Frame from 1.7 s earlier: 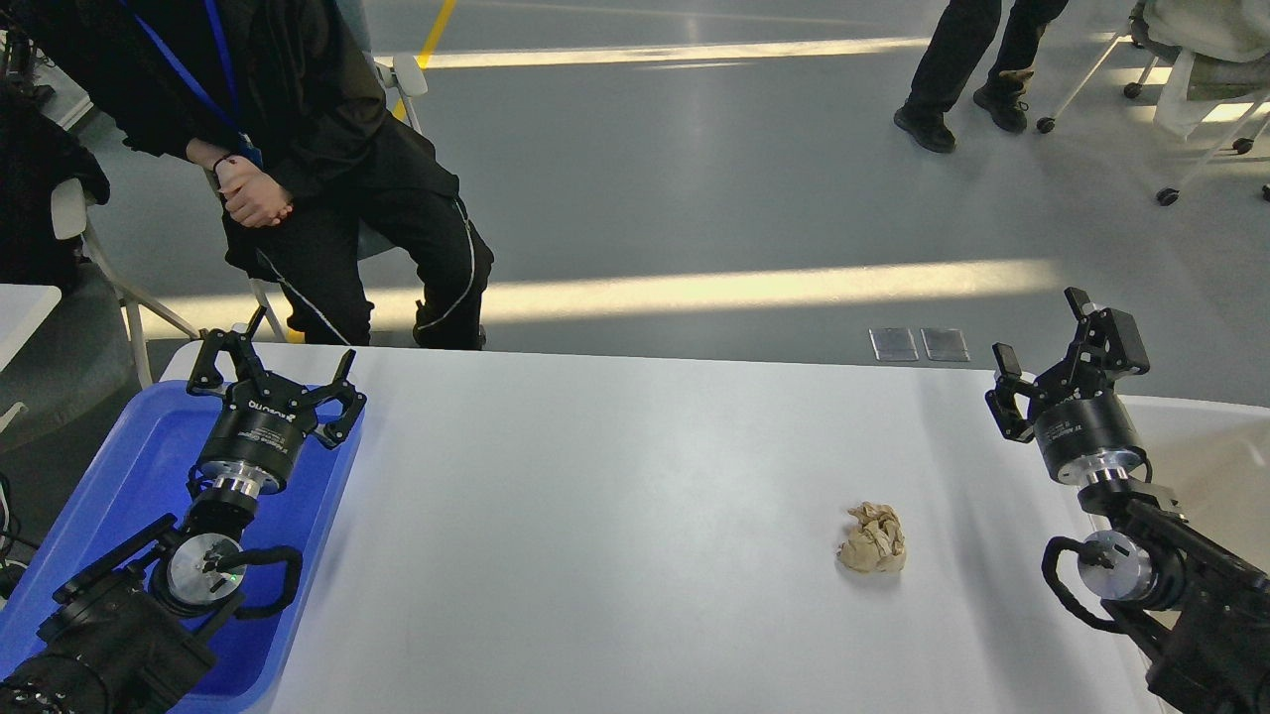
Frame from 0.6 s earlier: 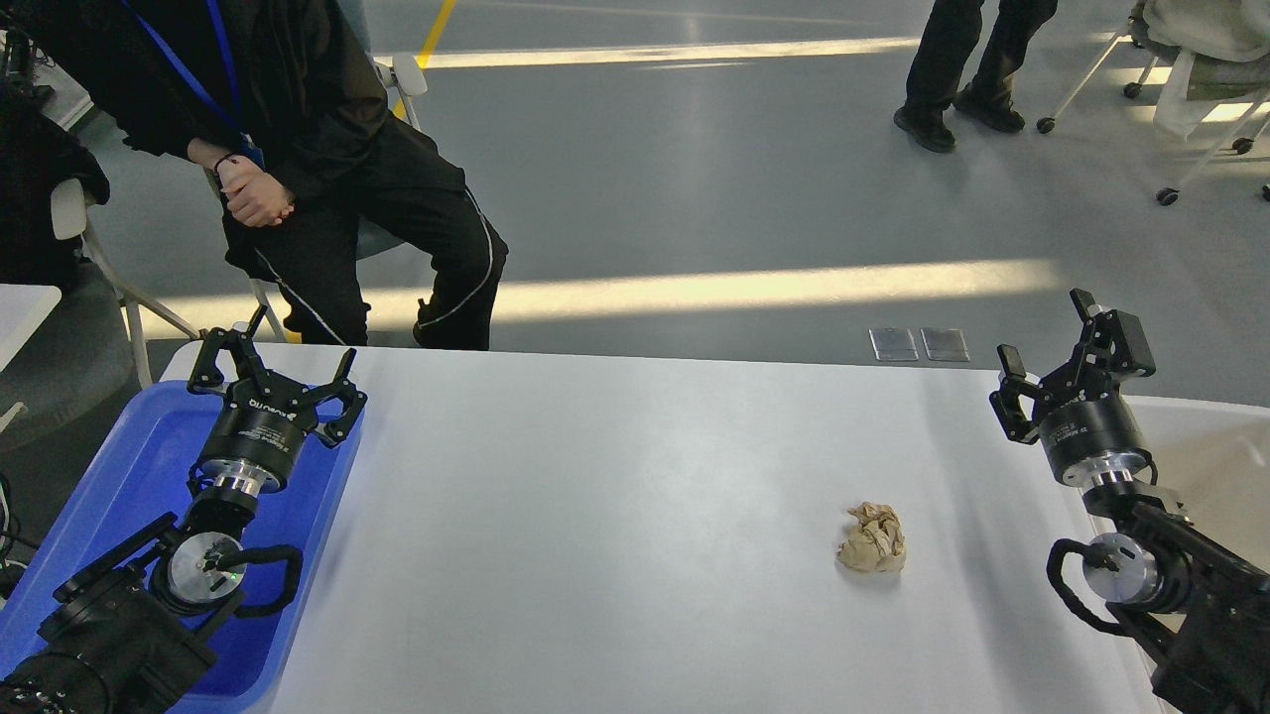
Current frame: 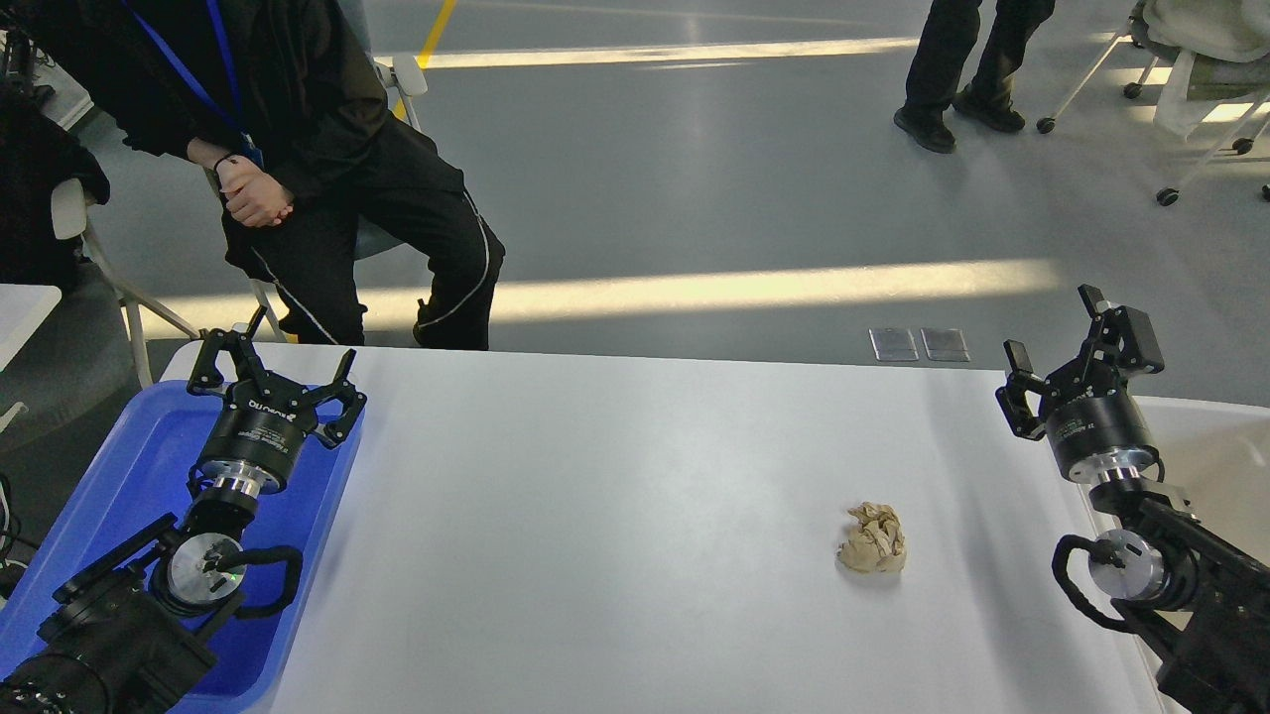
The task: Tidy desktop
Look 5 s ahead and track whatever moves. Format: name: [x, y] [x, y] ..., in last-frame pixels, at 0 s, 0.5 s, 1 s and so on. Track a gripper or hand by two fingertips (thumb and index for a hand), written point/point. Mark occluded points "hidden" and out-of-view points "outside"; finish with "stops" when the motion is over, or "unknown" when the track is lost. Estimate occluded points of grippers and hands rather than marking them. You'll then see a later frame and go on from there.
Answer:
robot's right gripper: [1103, 286]/[1032, 335] [1111, 283]/[1040, 333] [1129, 253]/[1060, 319] [1052, 251]/[1025, 327] [912, 398]/[949, 438] [877, 480]/[940, 492] [852, 499]/[916, 490] [845, 511]/[908, 500] [844, 518]/[908, 508] [835, 527]/[892, 518] [834, 527]/[882, 520]

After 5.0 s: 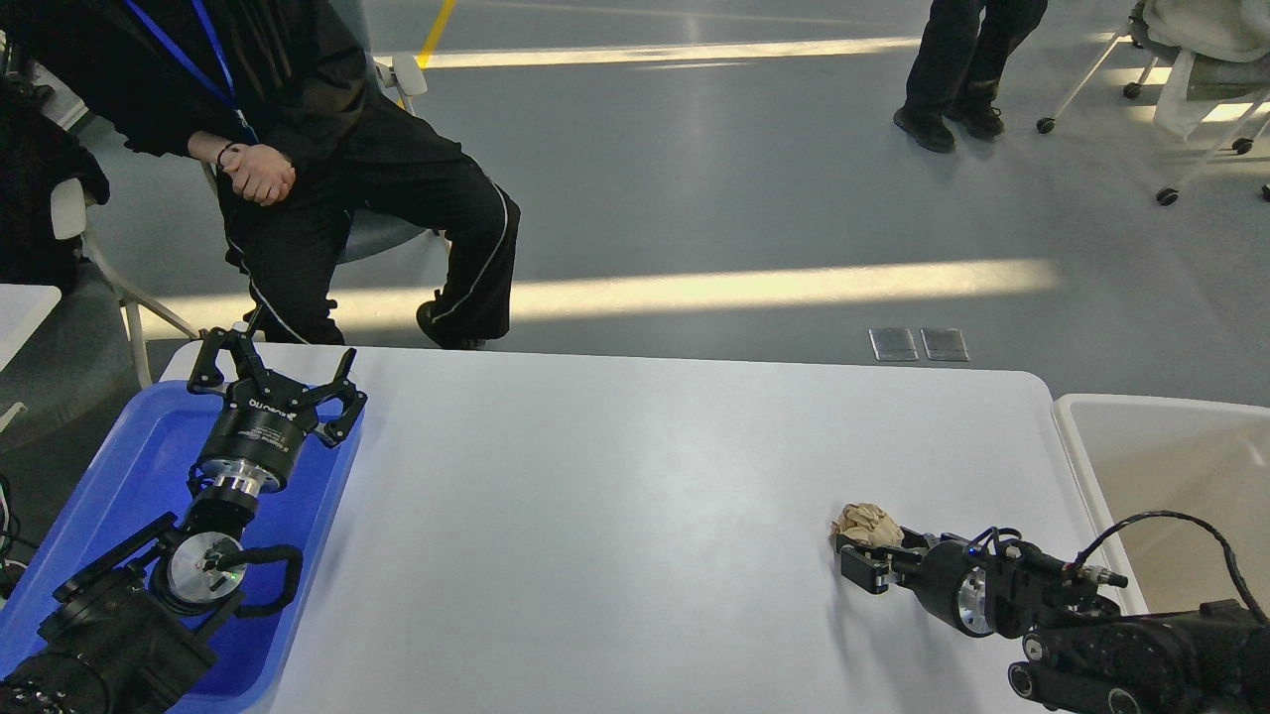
crumpled brown paper ball: [867, 535] [866, 529] [865, 526] [882, 489] [911, 426] [966, 342] [1047, 245] [1185, 206] hidden hidden hidden
hand on the left: [278, 173]/[272, 196] [278, 183]/[269, 205] [278, 188]/[268, 210] [281, 184]/[272, 206] [285, 175]/[279, 199] [289, 170]/[280, 194] [289, 173]/[278, 195] [302, 162]/[292, 186] [306, 157]/[298, 178] [301, 160]/[292, 181] [310, 169]/[296, 187]
hand on the right: [228, 161]/[234, 188] [228, 168]/[233, 196] [228, 173]/[232, 200] [233, 169]/[238, 198] [241, 163]/[249, 193] [304, 122]/[322, 138] [387, 71]/[417, 69] [389, 70]/[420, 67] [389, 59]/[418, 65] [390, 70]/[419, 71] [391, 80]/[421, 77]
robot's right gripper: [834, 527]/[882, 520] [851, 519]/[851, 519] [846, 517]/[846, 517] [856, 505]/[856, 505] [890, 429]/[890, 429] [921, 326]/[921, 326] [1003, 228]/[1003, 228] [1177, 177]/[1177, 177] outside outside outside

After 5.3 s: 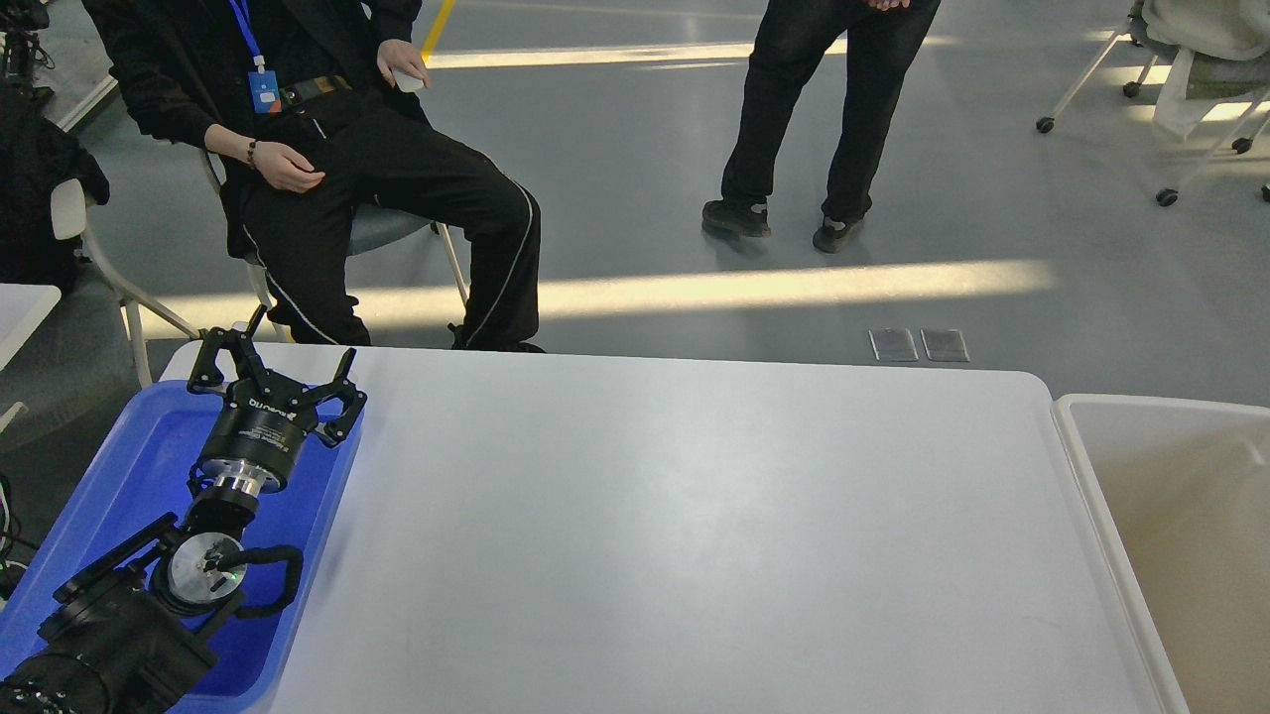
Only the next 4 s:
robot's right gripper: outside outside outside outside outside outside [1214, 289]/[1129, 349] [1167, 276]/[1079, 325] [1105, 316]/[1028, 360]

